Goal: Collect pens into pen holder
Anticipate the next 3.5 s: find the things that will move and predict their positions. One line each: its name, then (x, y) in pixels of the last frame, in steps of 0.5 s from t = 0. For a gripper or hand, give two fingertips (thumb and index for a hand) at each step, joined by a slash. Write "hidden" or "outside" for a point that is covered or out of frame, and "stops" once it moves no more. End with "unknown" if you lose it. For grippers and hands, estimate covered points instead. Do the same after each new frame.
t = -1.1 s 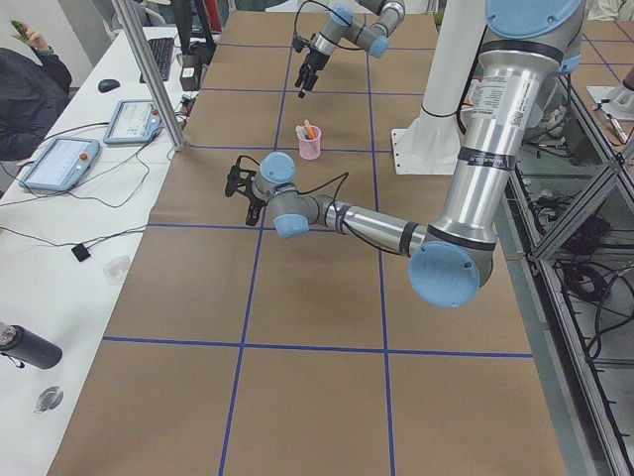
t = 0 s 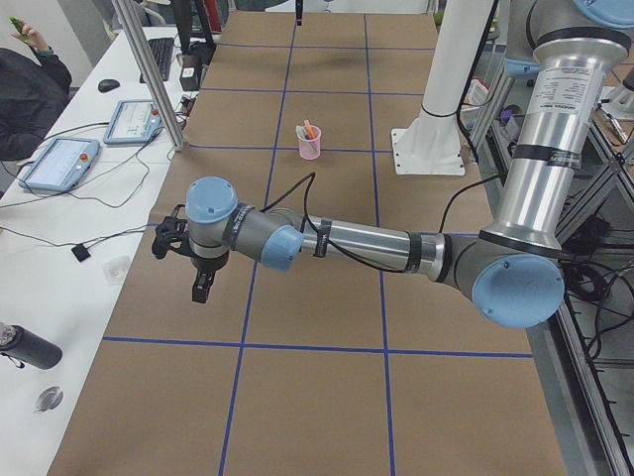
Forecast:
person's upper hand: (24, 35)/(15, 21) (24, 35)/(16, 21) (24, 40)/(18, 33) (25, 47)/(20, 48) (25, 53)/(21, 60) (25, 59)/(21, 68) (26, 64)/(22, 76) (26, 68)/(22, 81)
person's lower hand: outside outside outside outside (55, 95)/(60, 102) (50, 92)/(55, 99) (45, 89)/(50, 96) (42, 87)/(47, 94)
robot's left gripper: (202, 297)/(214, 263) (217, 315)/(230, 284) (253, 347)/(266, 314) (273, 337)/(281, 303) (273, 337)/(280, 303) (271, 346)/(278, 311) stops
robot's right gripper: (300, 27)/(300, 17) (310, 23)/(310, 13) (324, 19)/(324, 11) (330, 16)/(331, 9) (331, 10)/(333, 3) stops

